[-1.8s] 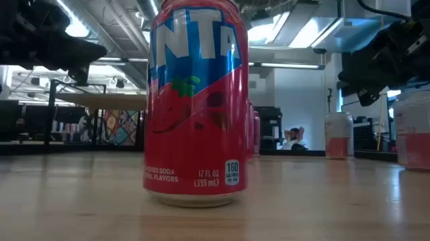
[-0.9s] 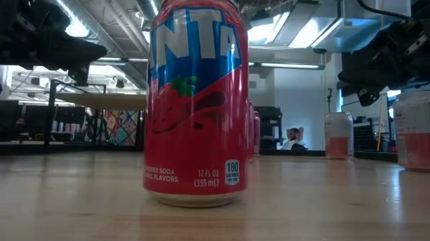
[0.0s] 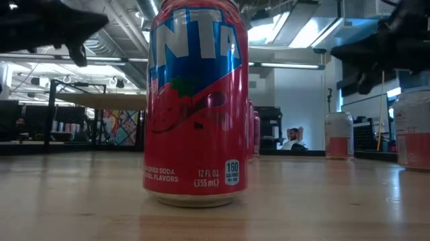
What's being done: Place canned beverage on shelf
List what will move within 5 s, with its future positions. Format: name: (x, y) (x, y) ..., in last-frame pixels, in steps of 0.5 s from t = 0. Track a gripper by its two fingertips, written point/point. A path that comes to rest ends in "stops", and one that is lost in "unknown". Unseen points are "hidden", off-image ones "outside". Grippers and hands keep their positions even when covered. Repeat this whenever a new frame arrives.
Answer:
white and pink Spindrift can: (339, 136) (339, 136) (339, 136) (339, 136) (339, 136) (339, 136) (339, 136) (339, 136) (318, 119) (296, 113) (287, 121)
robot's left gripper: (107, 15)/(107, 14) (108, 9)/(107, 8) (126, 21)/(126, 21) (125, 26)/(125, 25) (124, 28)/(124, 28) (123, 29)/(124, 29) (123, 29)/(124, 29) (123, 29)/(124, 28) (127, 32)/(128, 29) (136, 38)/(137, 26) (140, 43)/(141, 31)
robot's right gripper: (329, 53)/(329, 53) (327, 42)/(327, 42) (318, 50)/(318, 51) (311, 74)/(319, 77) (315, 84)/(335, 87) (324, 107)/(346, 107) (328, 117)/(348, 114) (329, 126)/(345, 123) (313, 105)/(325, 107) (287, 86)/(290, 92) (290, 107)/(288, 110)

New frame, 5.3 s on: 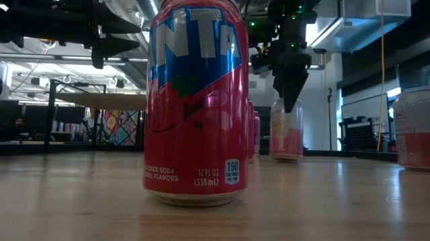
white and pink Spindrift can: (287, 130) (284, 131) (284, 131) (284, 131) (285, 131) (288, 131) (290, 131) (291, 131) (288, 124) (259, 51) hidden
robot's left gripper: (140, 43)/(141, 31) (140, 43)/(141, 31) (140, 45)/(141, 32) (139, 45)/(141, 33) (138, 47)/(141, 34) (138, 47)/(141, 35) (138, 47)/(141, 34) (137, 47)/(141, 34) (138, 45)/(140, 32) (138, 35)/(140, 21) (137, 24)/(137, 10)
robot's right gripper: (287, 110)/(284, 113) (288, 95)/(285, 101) (287, 66)/(289, 77) (287, 86)/(290, 99) (277, 100)/(280, 109) (274, 103)/(276, 111) (281, 91)/(283, 103) (286, 114)/(289, 119) (279, 109)/(280, 114) (255, 27)/(255, 38) (211, 12)/(215, 24)

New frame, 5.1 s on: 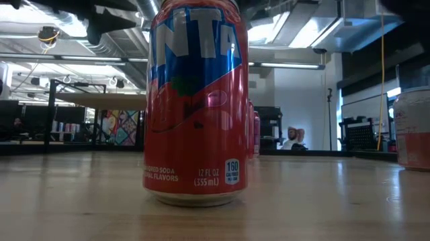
white and pink Spindrift can: (421, 130) (421, 130) (421, 130) (421, 130) (421, 130) (421, 130) (421, 130) (421, 130) (421, 130) (416, 129) (392, 126)
robot's left gripper: (137, 25)/(137, 11) (136, 29)/(137, 16) (136, 29)/(137, 16) (136, 29)/(137, 16) (136, 28)/(137, 15) (146, 34)/(147, 20) (149, 42)/(151, 28) stops
robot's right gripper: (203, 15)/(207, 27) (195, 57)/(199, 66) (195, 63)/(199, 72) (195, 54)/(201, 64) (236, 6)/(237, 28) outside/(289, 15) (383, 12)/(379, 41) (411, 68)/outside (402, 102)/(429, 106) (412, 113)/(423, 115) (382, 92)/(361, 106)

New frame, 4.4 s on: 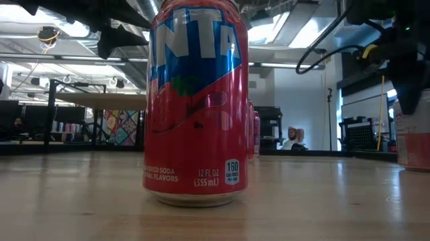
white and pink Spindrift can: (421, 130) (397, 127) (373, 123) (363, 124) (363, 127) (363, 127) (363, 127) (363, 127) (363, 127) (348, 127) (309, 122)
robot's right gripper: (409, 113)/(426, 116) (387, 95)/(372, 109) (374, 95)/(339, 103) (379, 106)/(337, 115) (356, 61)/(323, 80) (371, 54)/(357, 67) (367, 43)/(386, 59) (340, 64)/(377, 73) (338, 99)/(378, 99) (343, 101)/(361, 100) (317, 87)/(306, 94)

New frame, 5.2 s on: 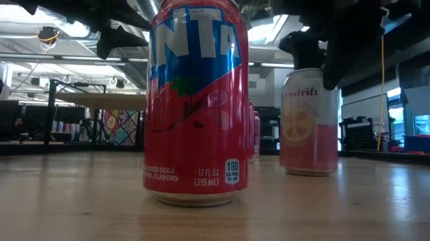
robot's left gripper: (149, 43)/(152, 29) (149, 43)/(152, 29) (149, 43)/(152, 29) (149, 43)/(152, 29) (149, 43)/(152, 29) (149, 43)/(152, 29) (134, 15)/outside (139, 1)/outside (158, 4)/outside (161, 0)/outside (164, 2)/outside
robot's right gripper: (322, 89)/(300, 94) (321, 87)/(291, 91) (302, 22)/(300, 47) (295, 42)/(324, 61) (287, 88)/(318, 95) (295, 97)/(312, 100) outside/(250, 3) outside outside outside outside

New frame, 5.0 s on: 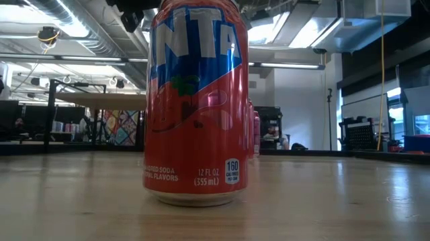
robot's left gripper: (164, 2)/outside outside outside outside outside outside (142, 11)/(141, 4) (150, 23)/(152, 8) (170, 25)/(169, 4) (190, 69)/(192, 55) (189, 76)/(191, 63)
robot's right gripper: outside (195, 2)/(205, 14) (195, 42)/(204, 48) (196, 58)/(204, 62) (193, 55)/(204, 61) (209, 28)/(219, 38) (253, 26)/(260, 33) (263, 65)/(271, 71) (263, 47)/(260, 63) (260, 87)/(261, 99) (246, 90)/(250, 103)

